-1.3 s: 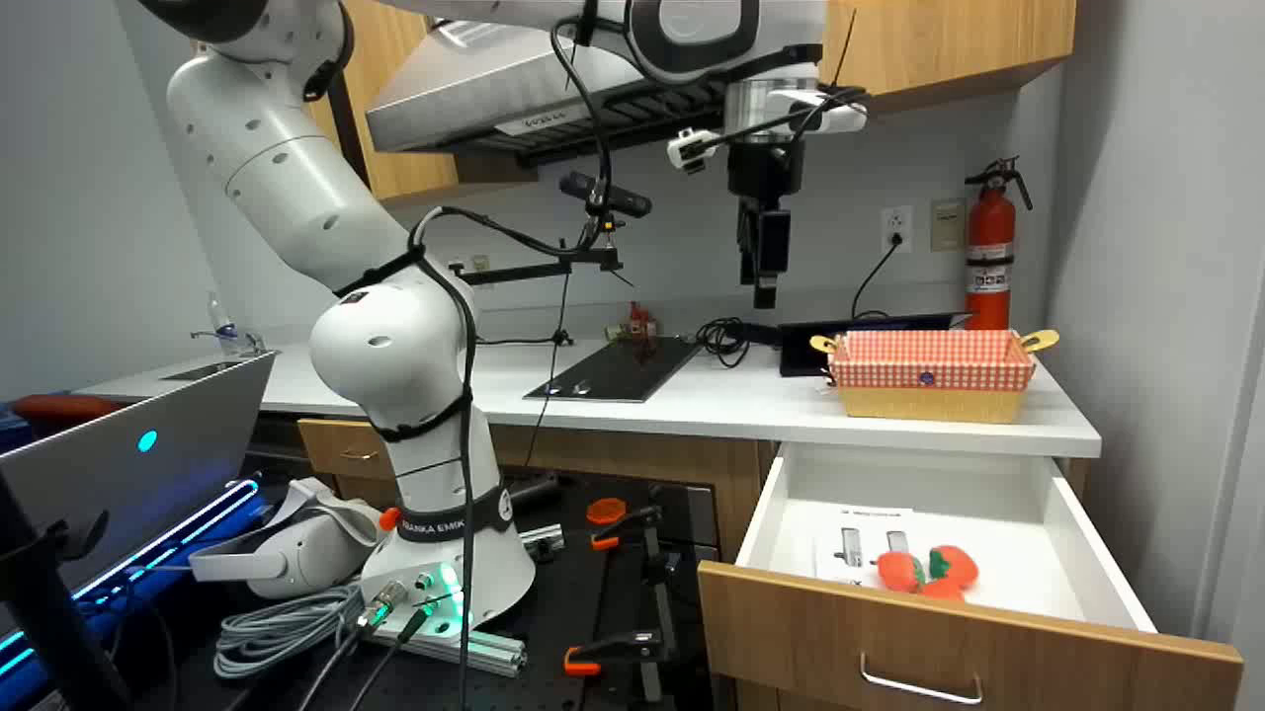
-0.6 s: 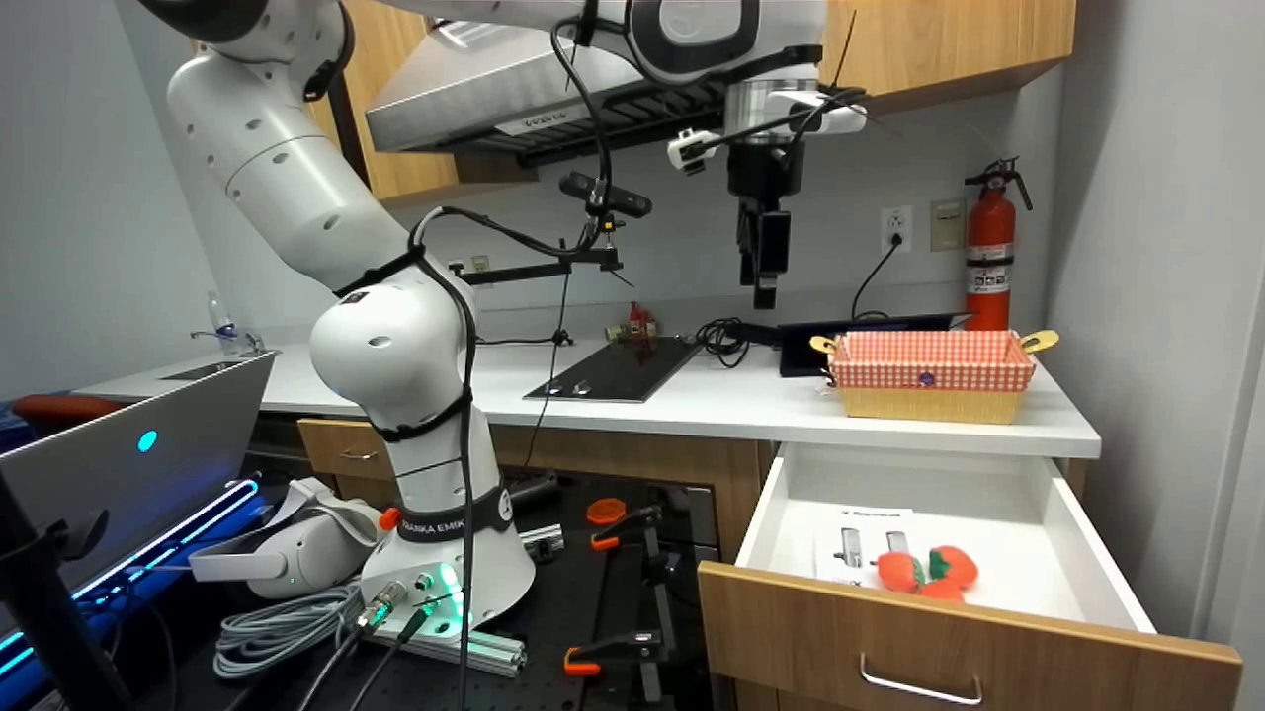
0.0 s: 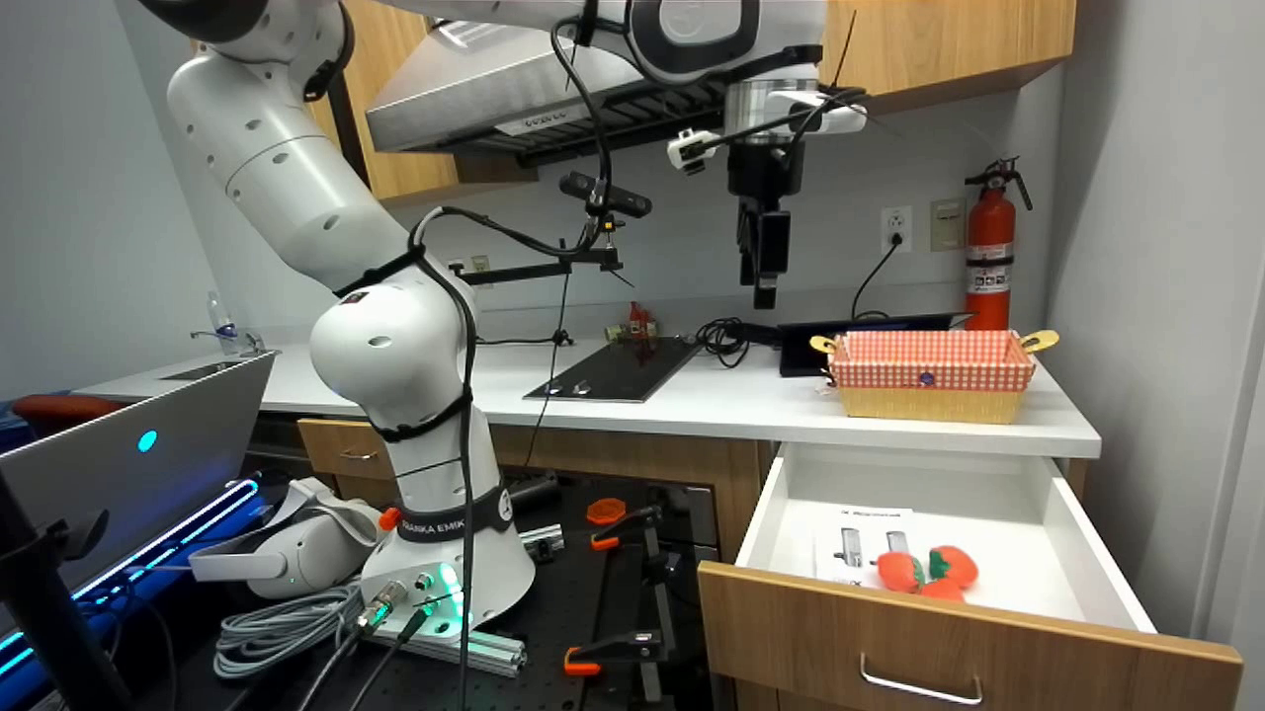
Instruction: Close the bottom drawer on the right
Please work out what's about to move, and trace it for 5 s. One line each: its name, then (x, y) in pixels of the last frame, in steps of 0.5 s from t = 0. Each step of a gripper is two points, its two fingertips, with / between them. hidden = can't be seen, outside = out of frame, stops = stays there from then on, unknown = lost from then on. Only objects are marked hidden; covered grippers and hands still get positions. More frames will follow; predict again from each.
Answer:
gripper: (765, 307)/(751, 286) (772, 320)/(759, 296) (830, 353)/(817, 325) (935, 425)/(922, 380) (1029, 540)/(1006, 478) (1075, 631)/(1045, 557) outside/(1044, 633) outside/(1058, 696) outside (1053, 675)/(1053, 675) (1033, 627)/(1033, 627)

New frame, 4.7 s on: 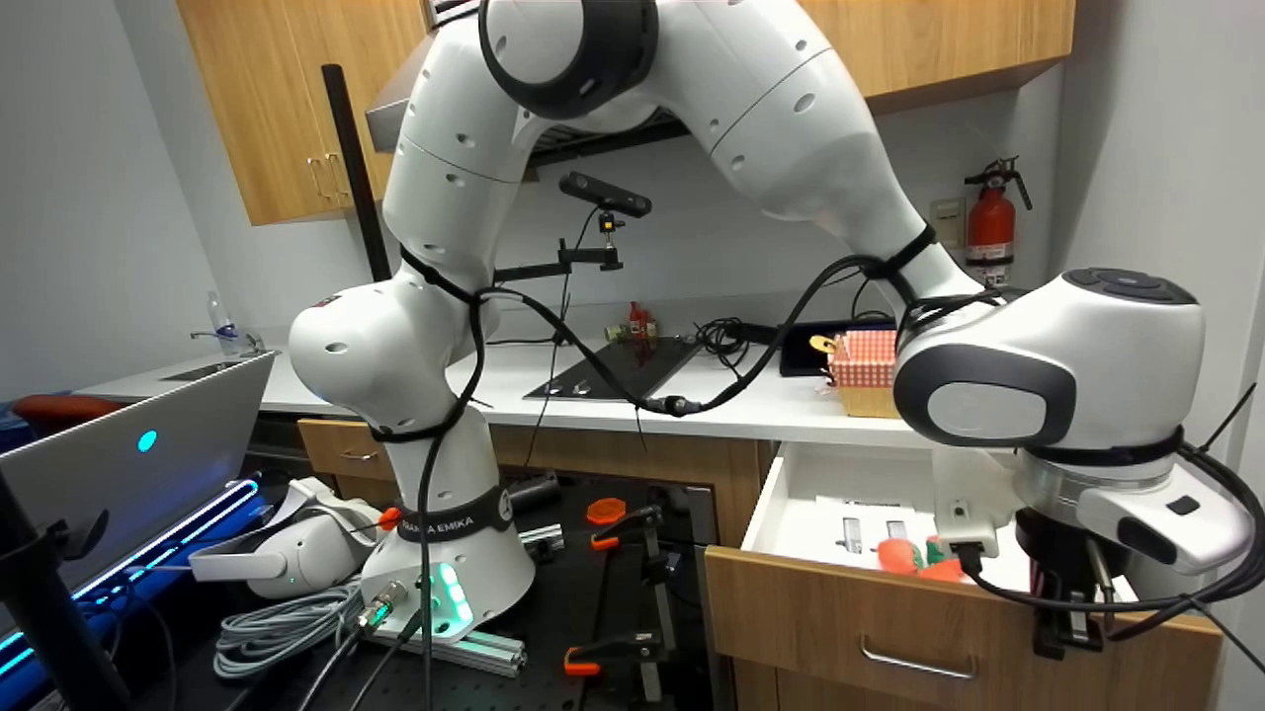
wooden drawer with metal handle: (935, 573) (931, 548) (927, 522) (925, 506) stops
gripper: (1046, 656)/(1046, 655) (1015, 601)/(1015, 600) (974, 514)/(974, 513) (1026, 464)/(1026, 463) (1007, 402)/(1007, 402) (922, 375)/(922, 375) (873, 368)/(873, 367) (863, 370)/(862, 369) (871, 381)/(851, 355) (881, 386)/(844, 340) (881, 387)/(844, 340)

